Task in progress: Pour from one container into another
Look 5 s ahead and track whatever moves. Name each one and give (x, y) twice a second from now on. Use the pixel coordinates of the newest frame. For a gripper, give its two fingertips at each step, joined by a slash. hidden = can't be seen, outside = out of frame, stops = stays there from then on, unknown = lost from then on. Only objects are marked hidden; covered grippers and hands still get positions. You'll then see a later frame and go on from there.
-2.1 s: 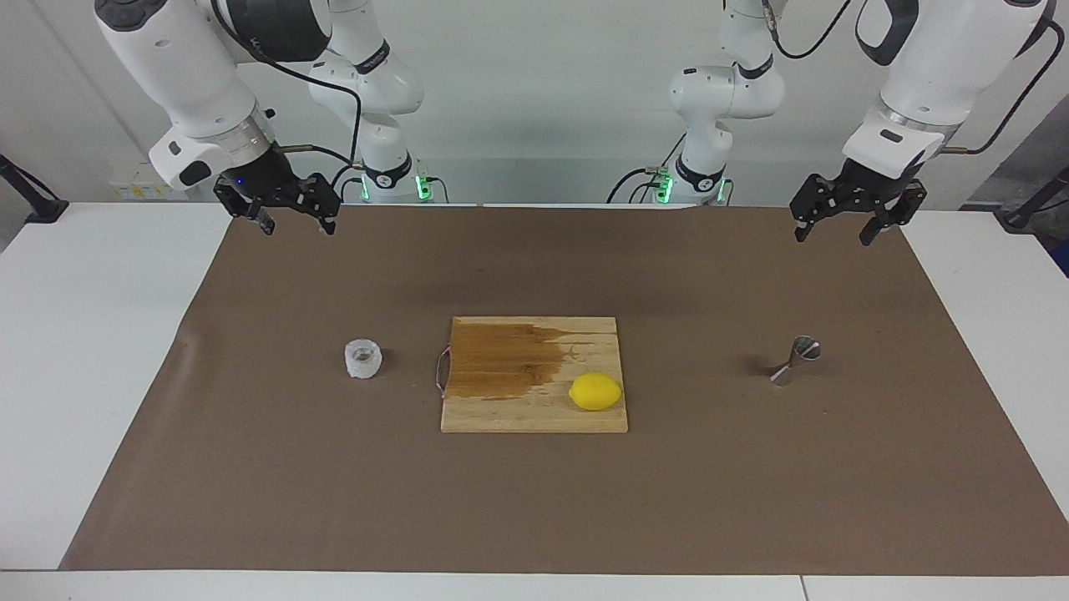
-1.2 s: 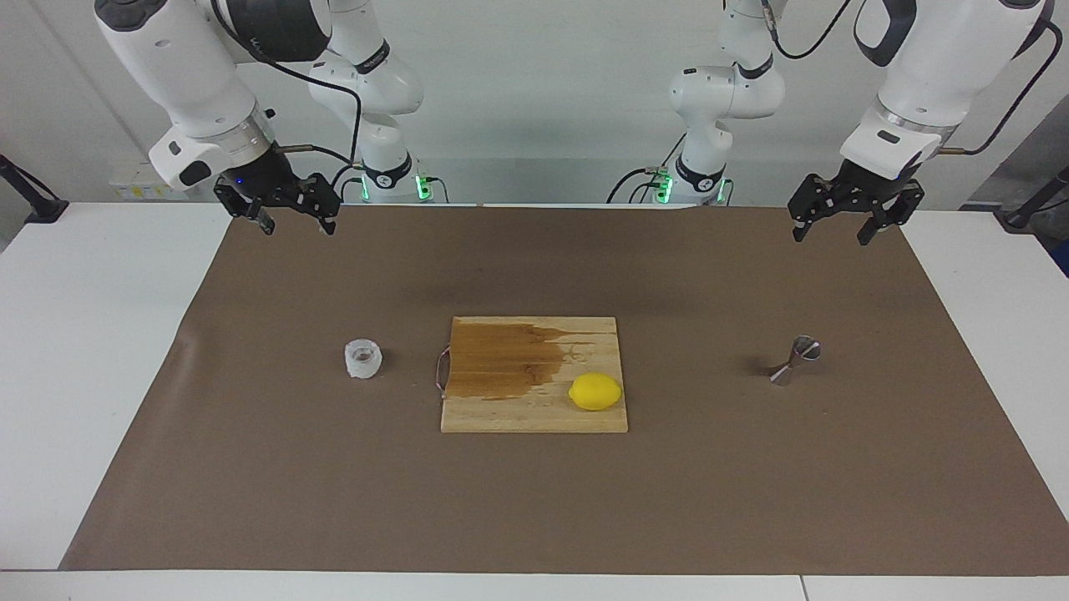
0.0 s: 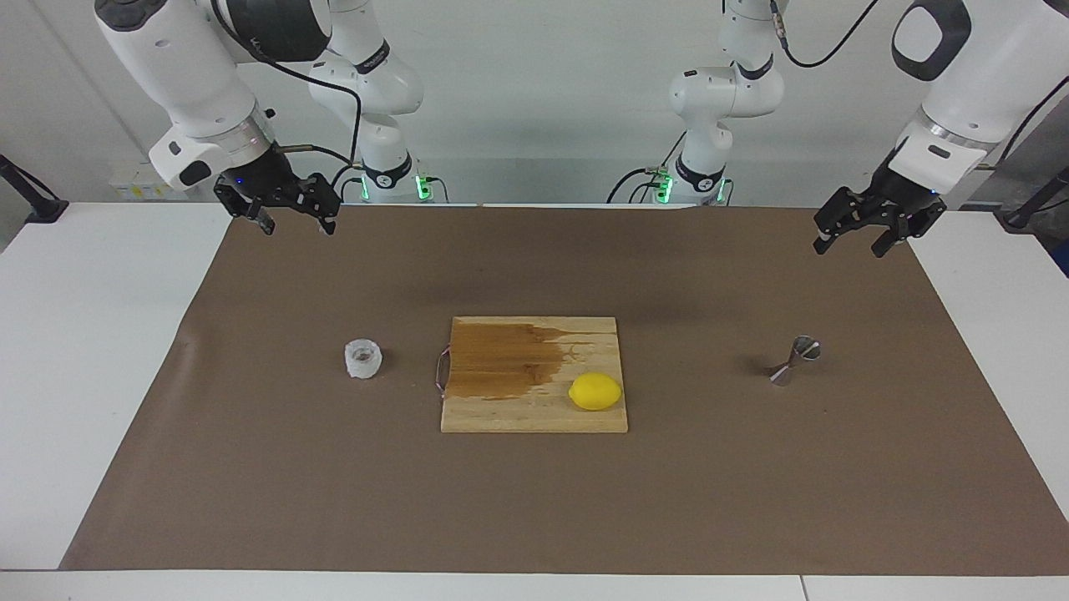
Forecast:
metal jigger: (795, 361) (795, 361) (795, 361) (795, 361) (795, 361) (795, 361) (795, 361) (795, 361) (796, 360) (805, 357) (774, 347)
robot's left gripper: (823, 249)/(877, 251) (859, 304)/(888, 288) (893, 356)/(883, 316) (909, 387)/(885, 341) (903, 399)/(876, 353) (861, 383)/(835, 341) (830, 375)/(800, 337) (808, 387)/(776, 350) (804, 384)/(784, 363) (808, 375)/(798, 366) (774, 364)/(764, 354)

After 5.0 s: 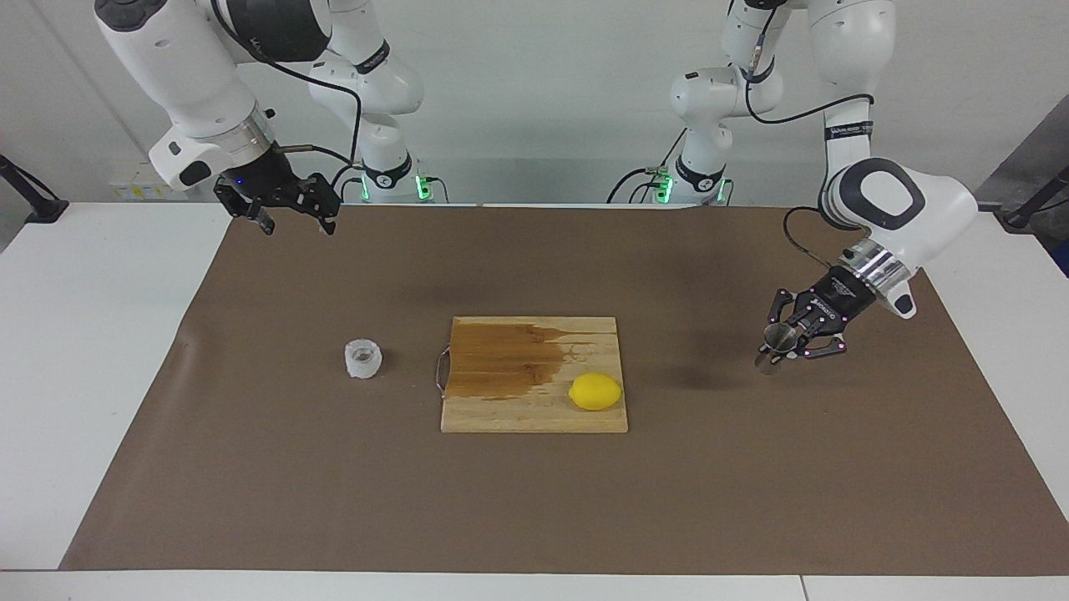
metal jigger: (775, 347) (705, 333) (651, 312) (602, 297) (551, 311) (535, 328) (524, 342) (524, 352) (528, 356) stops
robot's left gripper: (775, 364)/(765, 354) (703, 350)/(694, 339) (648, 326)/(640, 315) (597, 313)/(590, 302) (548, 327)/(543, 317) (529, 344)/(525, 334) (521, 357)/(516, 347) (519, 367)/(515, 358) (522, 370)/(518, 361) (525, 373)/(518, 359) (542, 384)/(522, 348)

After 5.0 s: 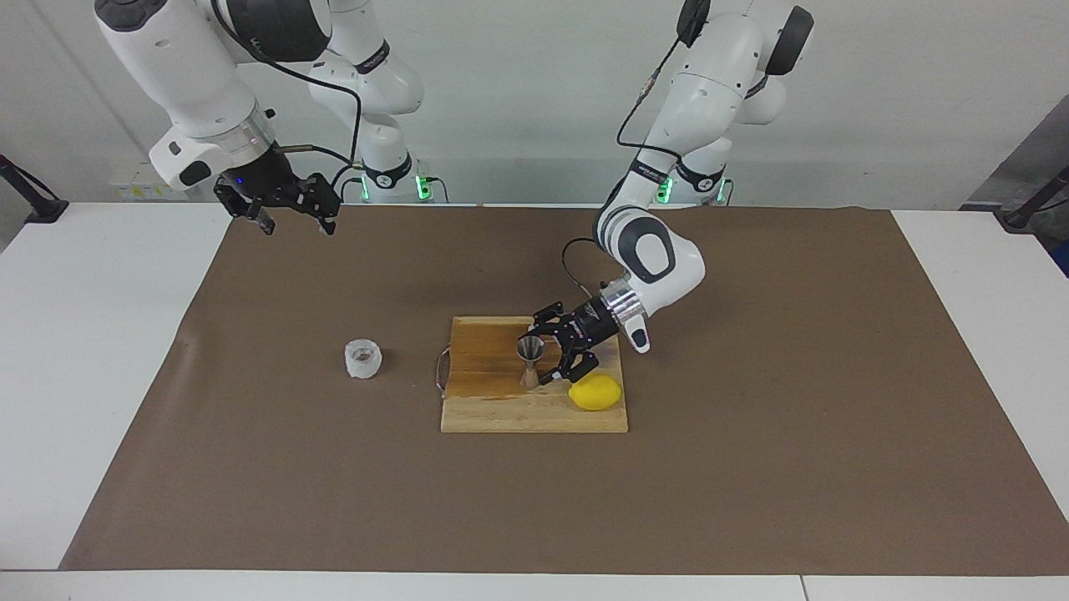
robot's left gripper: (542, 384)/(522, 348) (550, 386)/(538, 353) (552, 376)/(548, 347) (569, 362)/(580, 344) (599, 350)/(635, 344) (686, 327)/(737, 326) (792, 275)/(852, 277) (827, 263)/(890, 265) (803, 265)/(862, 269) stops
robot's right gripper: (273, 229)/(330, 229) (273, 229)/(330, 229) (264, 228)/(320, 229) (261, 230)/(319, 224) (254, 264)/(307, 235) (267, 312)/(300, 269) (298, 350)/(319, 308) (338, 370)/(353, 330) (367, 381)/(381, 342) (368, 386)/(382, 347) (373, 380)/(381, 359)

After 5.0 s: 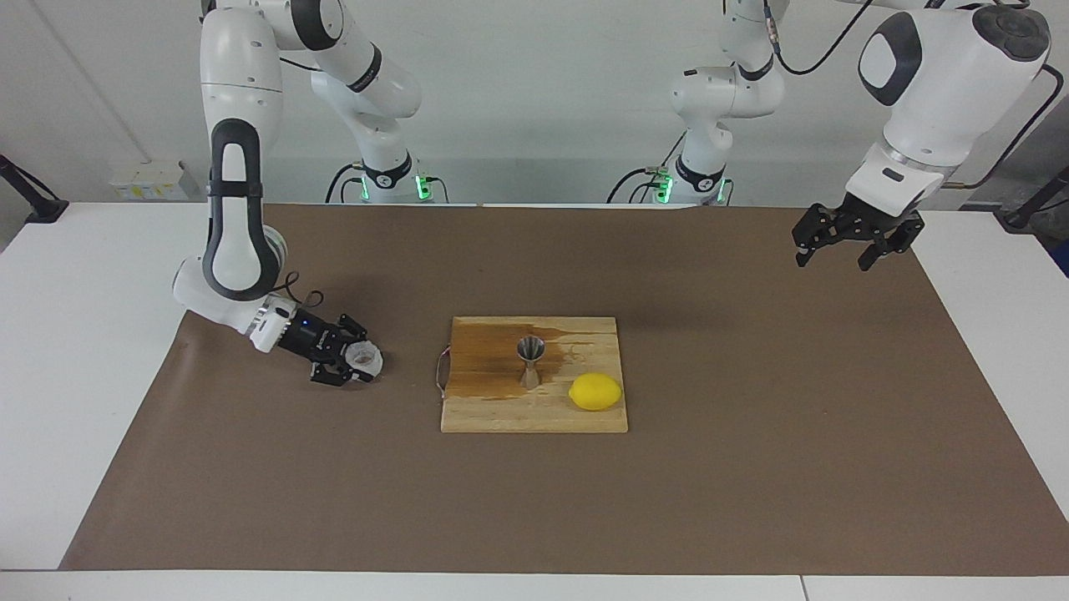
small clear glass cup: (362, 361) (362, 362) (427, 347) (478, 336) (507, 332) (511, 332) (513, 332) (511, 332) (511, 332) (510, 330) (460, 335)
robot's right gripper: (373, 380)/(381, 359) (372, 382)/(381, 362) (437, 362)/(447, 340) (481, 362)/(491, 341) (501, 359)/(509, 340) (499, 360)/(506, 342) (501, 358)/(507, 340) (500, 358)/(506, 341) (499, 359)/(505, 341) (507, 354)/(514, 336) (466, 363)/(475, 341)

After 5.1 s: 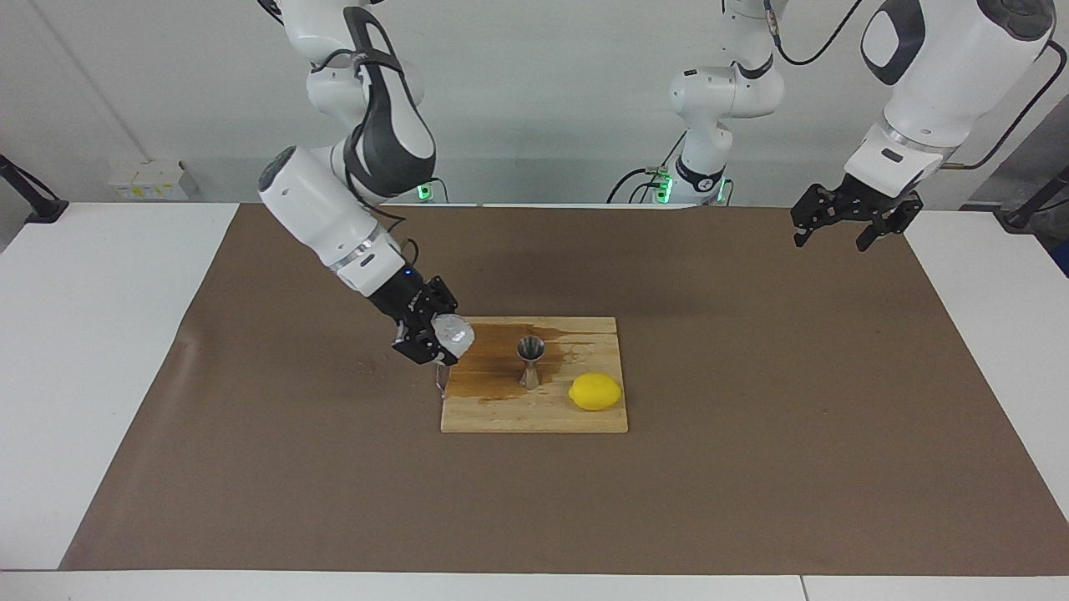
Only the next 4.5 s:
small clear glass cup: (453, 336) (392, 337) (350, 340) (358, 350) stops
robot's right gripper: (455, 363)/(464, 342) (395, 361)/(405, 340) (358, 362)/(368, 342) (373, 372)/(381, 353) (351, 380)/(369, 344) (305, 355)/(326, 317) (294, 340)/(325, 302) (308, 317)/(354, 296) (313, 262)/(367, 260) (262, 179)/(322, 180)

